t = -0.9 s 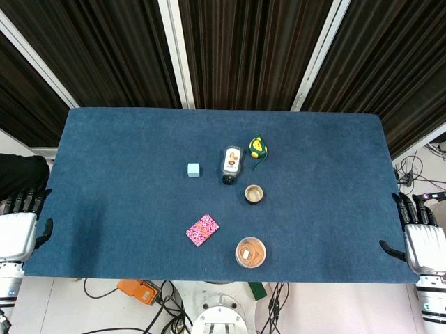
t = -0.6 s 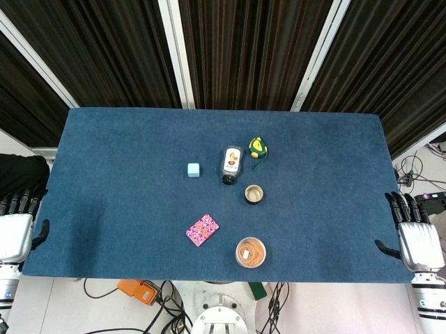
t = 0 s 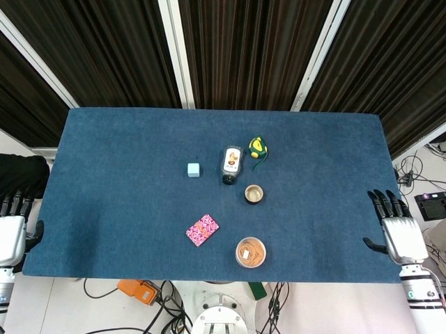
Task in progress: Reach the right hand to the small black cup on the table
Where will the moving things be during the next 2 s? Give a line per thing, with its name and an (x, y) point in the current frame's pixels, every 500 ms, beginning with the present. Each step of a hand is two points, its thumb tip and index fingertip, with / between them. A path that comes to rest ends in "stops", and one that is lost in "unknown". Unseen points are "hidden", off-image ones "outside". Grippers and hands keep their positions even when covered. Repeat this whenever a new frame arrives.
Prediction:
left hand: (40, 221)/(32, 194) (36, 221)/(25, 195) (35, 221)/(23, 195) (34, 221)/(20, 196) (34, 222)/(19, 197)
right hand: (364, 239)/(369, 192) (313, 216)/(303, 173) (280, 210)/(266, 172) (258, 207)/(244, 176) (251, 204)/(241, 179)

